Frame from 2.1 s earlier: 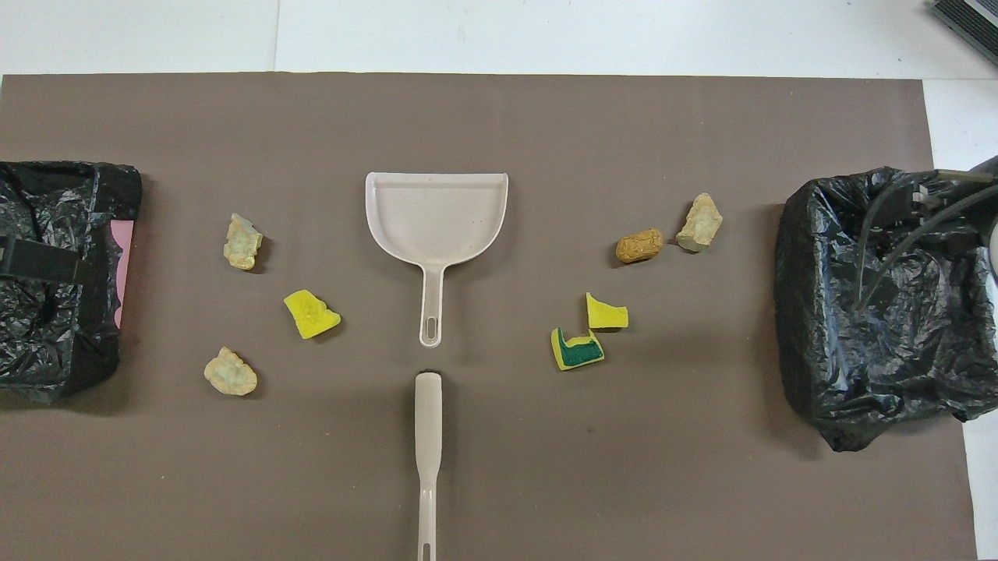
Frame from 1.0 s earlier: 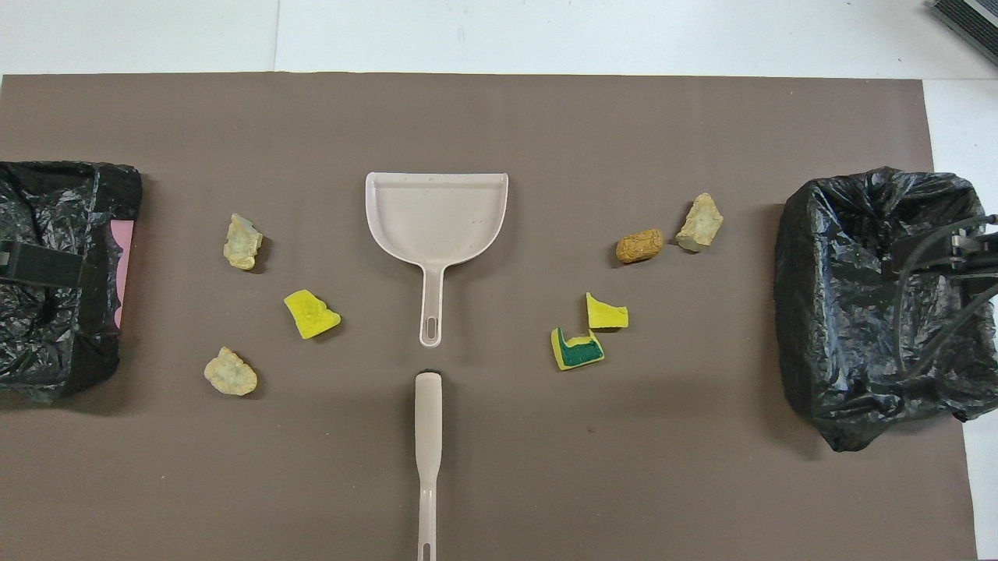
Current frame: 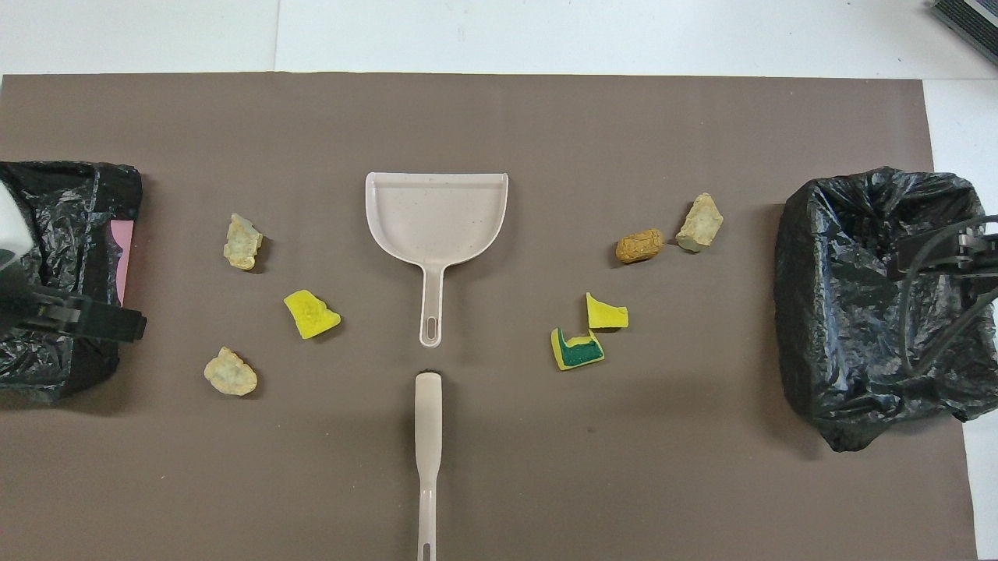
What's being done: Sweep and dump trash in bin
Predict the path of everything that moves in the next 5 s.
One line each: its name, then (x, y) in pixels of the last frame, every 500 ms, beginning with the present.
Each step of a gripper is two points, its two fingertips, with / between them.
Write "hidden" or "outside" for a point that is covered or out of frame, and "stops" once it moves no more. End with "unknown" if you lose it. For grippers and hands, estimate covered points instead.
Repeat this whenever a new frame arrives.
beige dustpan: (437, 234) (437, 234) (437, 234) (437, 234) (437, 234) (437, 234) (437, 234) (442, 235) (447, 239) (417, 263) (422, 293)
beige hand brush: (427, 464) (427, 464) (427, 464) (427, 464) (427, 464) (427, 464) (422, 466) (376, 462) (276, 450) (202, 450) (211, 426)
robot's left gripper: (202, 352)/(118, 334) (347, 413)/(272, 400) (402, 457)/(333, 446) (439, 495)/(375, 488) (451, 518)/(391, 511) (452, 529)/(414, 524) (432, 532)/(415, 530) (367, 529)/(348, 527) (259, 511)/(238, 514) (214, 505)/(193, 513) (245, 472)/(226, 482)
robot's right gripper: (974, 283)/(892, 271) (942, 278)/(860, 270) (810, 252)/(736, 252) (677, 253)/(610, 254) (563, 264)/(499, 261) (477, 275)/(418, 266) (457, 288)/(408, 282) (446, 292)/(426, 290) (455, 292)/(434, 292) (461, 305)/(441, 314) (487, 309)/(477, 327)

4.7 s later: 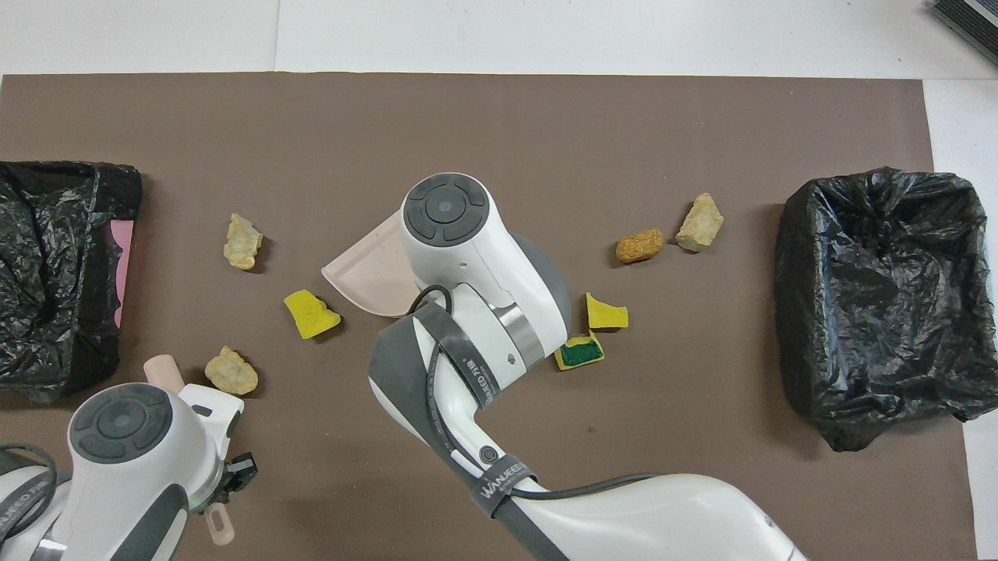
beige dustpan: (405, 276) (431, 303) (442, 325) (442, 329) (437, 328) (436, 326) (437, 324) (436, 325) stops
beige hand brush: (190, 449) (224, 412) (250, 370) (264, 354) (318, 360) (298, 334) (241, 286) (177, 234) (196, 250) (283, 292) (342, 328)
striped bread piece: (231, 372) (240, 365) (273, 336) (290, 324) (345, 326) (386, 331) (409, 335) (408, 335) (405, 336) (405, 338) (420, 353)
striped bread piece: (242, 242) (242, 242) (242, 242) (242, 240) (242, 242) (242, 243) (242, 243) (242, 243) (251, 249) (320, 289) (382, 320)
yellow sponge chunk: (310, 313) (310, 313) (314, 312) (322, 308) (366, 309) hidden hidden hidden hidden hidden (438, 324)
robot's left gripper: (220, 497)/(200, 506) (260, 454)/(243, 463) (285, 406)/(268, 413) (307, 403)/(290, 405) (371, 426)/(354, 425) (316, 392)/(297, 391) (204, 323)/(185, 323) (161, 286)/(143, 283) (186, 308)/(170, 302) (277, 348)/(262, 341) (343, 389)/(327, 383)
robot's right gripper: (468, 304)/(451, 317) (497, 306)/(491, 326) (500, 318)/(498, 339) (487, 321)/(485, 341) (491, 320)/(488, 340) (496, 312)/(494, 332) (496, 312)/(494, 332) (496, 313)/(494, 333) stops

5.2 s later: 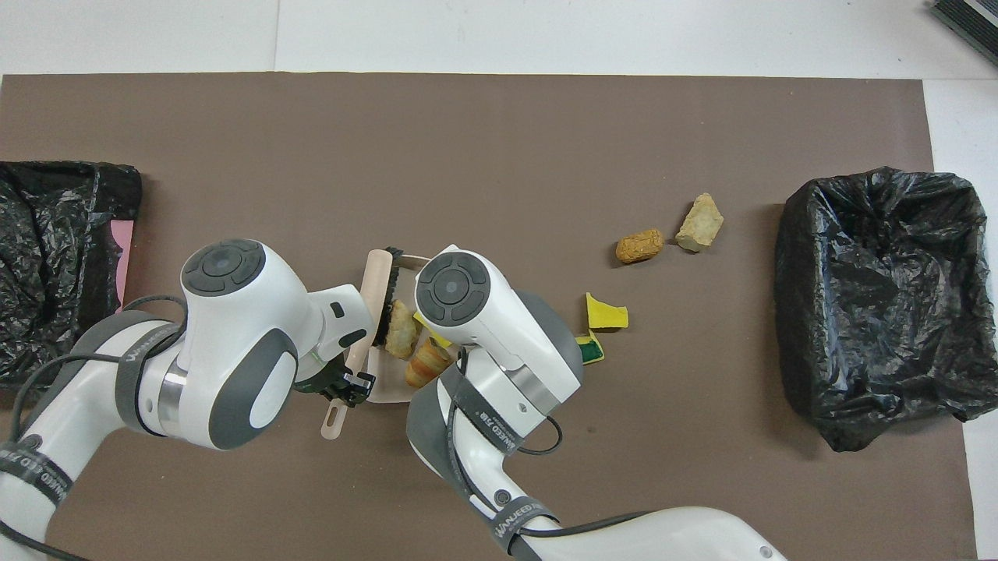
beige dustpan: (435, 333) (435, 333) (479, 303) (521, 286) (640, 247) (682, 251) (890, 280) (954, 291) (974, 333) (979, 322) (969, 314)
beige hand brush: (359, 340) (349, 338) (329, 385) (342, 417) (406, 496) (408, 497) (414, 498) stops
striped bread piece: (429, 363) (429, 363) (470, 337) (513, 322) (635, 291) (680, 296) (900, 321) (968, 332) (908, 361) stops
striped bread piece: (401, 329) (397, 331) (434, 299) (475, 282) (597, 248) (639, 252) (853, 279) (920, 290) (859, 344) stops
yellow sponge chunk: (438, 324) (438, 324) (484, 290) (527, 273) (650, 240) (693, 244) (908, 266) (973, 274) (911, 310) stops
robot's left gripper: (353, 398)/(337, 394) (319, 402)/(301, 400) (329, 445)/(311, 447) (384, 524)/(365, 525) outside outside outside (453, 456)/(391, 459) (364, 349)/(295, 342) (192, 307)/(108, 290) (93, 310)/outside
robot's right gripper: (501, 319)/(500, 339) (507, 316)/(506, 336) (553, 286)/(552, 306) (635, 256)/(634, 277) (755, 238)/(757, 259) (897, 233)/(901, 255) outside outside outside outside outside

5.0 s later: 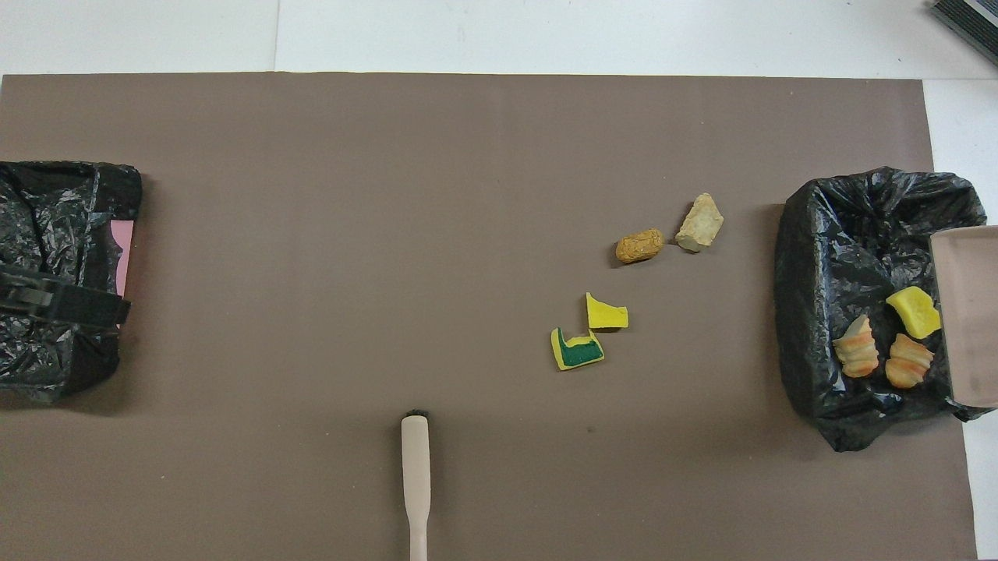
beige dustpan: (975, 315) (839, 298) (723, 286) (613, 272) (547, 262) (486, 262) (451, 268) stops
robot's left gripper: (93, 310)/outside (69, 306)/outside (50, 304)/outside (41, 299)/outside (57, 287)/outside (57, 282)/outside (49, 282)/outside (52, 282)/outside (52, 282)/outside (51, 282)/outside (101, 290)/(6, 274)
robot's right gripper: outside (942, 288)/(942, 314) (781, 308)/(773, 329) (654, 332)/(637, 346) (556, 323)/(535, 327) (472, 322)/(452, 321) (469, 326)/(424, 324) (491, 373)/(427, 376) (460, 456)/(398, 457) (452, 525)/(391, 528) (443, 533)/(402, 535)

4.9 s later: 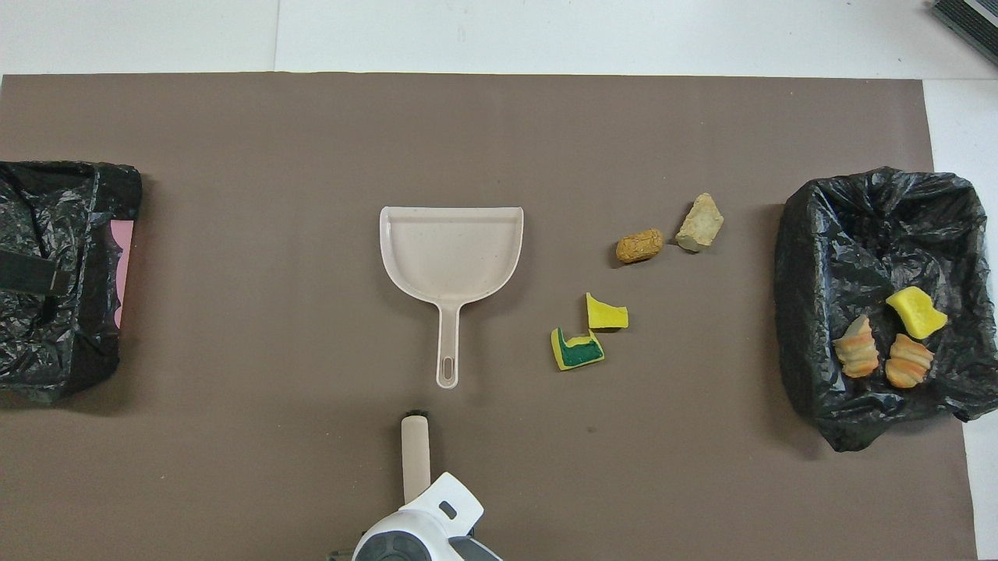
beige dustpan: (451, 268) (451, 268) (451, 268) (451, 268) (451, 268) (451, 268) (445, 256) (444, 268) (447, 308) (444, 333) (440, 343)
beige hand brush: (416, 492) (415, 505) (442, 503) (528, 461) (640, 382) (699, 326) (753, 275) (729, 271) (687, 305) (637, 325) (556, 346)
brown nugget: (639, 246) (639, 246) (639, 246) (639, 246) (639, 246) (639, 246) (639, 246) (634, 249) (622, 259) (579, 268) (508, 267)
pale beige food chunk: (700, 223) (700, 223) (700, 223) (700, 223) (700, 223) (700, 223) (700, 223) (683, 231) (651, 265) (603, 281) (518, 300)
small yellow sponge wedge: (605, 313) (605, 313) (605, 313) (605, 313) (605, 313) (605, 313) (605, 313) (605, 313) (605, 313) (587, 324) (528, 337)
robot's left gripper: (77, 286)/outside (259, 307)/(178, 289) (374, 324)/(303, 313) (454, 334)/(391, 330) (473, 336)/(418, 335) (457, 341)/(438, 341) (431, 331)/(412, 327) (384, 350)/(370, 336) (363, 355)/(357, 336) (353, 371)/(350, 351) (352, 377)/(348, 359)
robot's right gripper: (448, 530)/(400, 532) (424, 558)/(407, 558) (454, 551)/(437, 549) (557, 484)/(540, 481) (646, 400)/(629, 398) (759, 315)/(742, 317) (768, 280)/(752, 284) (726, 298)/(711, 302) (694, 333)/(679, 335) (622, 354)/(606, 355) (539, 383)/(524, 387)

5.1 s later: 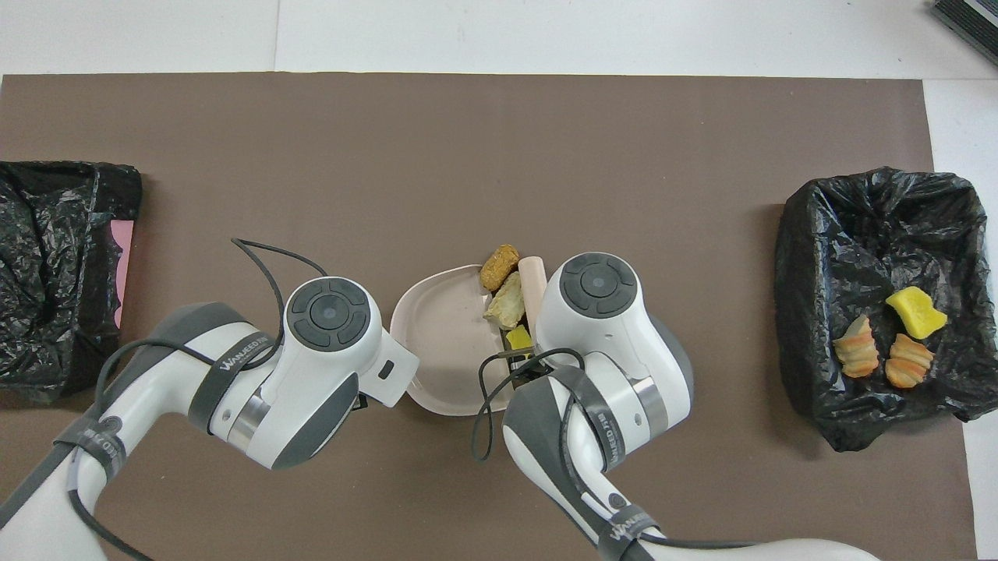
beige dustpan: (440, 343) (437, 338) (438, 339) (444, 349) (448, 355) (446, 355) (441, 352) (390, 333) (286, 296) (105, 262) (13, 254)
beige hand brush: (546, 349) (521, 373) (573, 390) (604, 406) (540, 412) (507, 419) (541, 413) (558, 410) (488, 442) (449, 456) (440, 457)
brown nugget: (499, 266) (456, 280) (443, 285) (448, 293) (452, 299) (452, 299) (448, 296) (401, 278) (302, 240) (100, 205) hidden
pale beige food chunk: (507, 302) (455, 328) (438, 338) (443, 348) (443, 353) (437, 351) (434, 347) (384, 329) (278, 293) (87, 261) hidden
small yellow sponge wedge: (519, 338) (468, 363) (453, 373) (457, 382) (452, 390) (441, 388) (437, 386) (379, 367) (268, 332) hidden hidden
green and yellow sponge piece: hidden hidden (558, 374) (558, 374) (504, 385) (462, 396) (458, 393) (407, 375) (301, 342) (106, 314) (6, 304)
robot's left gripper: (352, 378)/(347, 359) (352, 378)/(346, 360) (352, 379)/(346, 360) (358, 392)/(353, 373) (359, 395)/(354, 376) (358, 394)/(353, 375) (329, 380)/(324, 362) (232, 337)/(229, 317) (64, 305)/(62, 283) outside outside
robot's right gripper: (532, 388)/(517, 391) (508, 412)/(492, 417) (601, 406)/(585, 409) (622, 443)/(606, 442) (553, 440)/(537, 438) (515, 450)/(499, 452) (570, 434)/(554, 435) (533, 454)/(517, 456) (460, 490)/(444, 491) (451, 485)/(432, 486) (467, 466)/(405, 469)

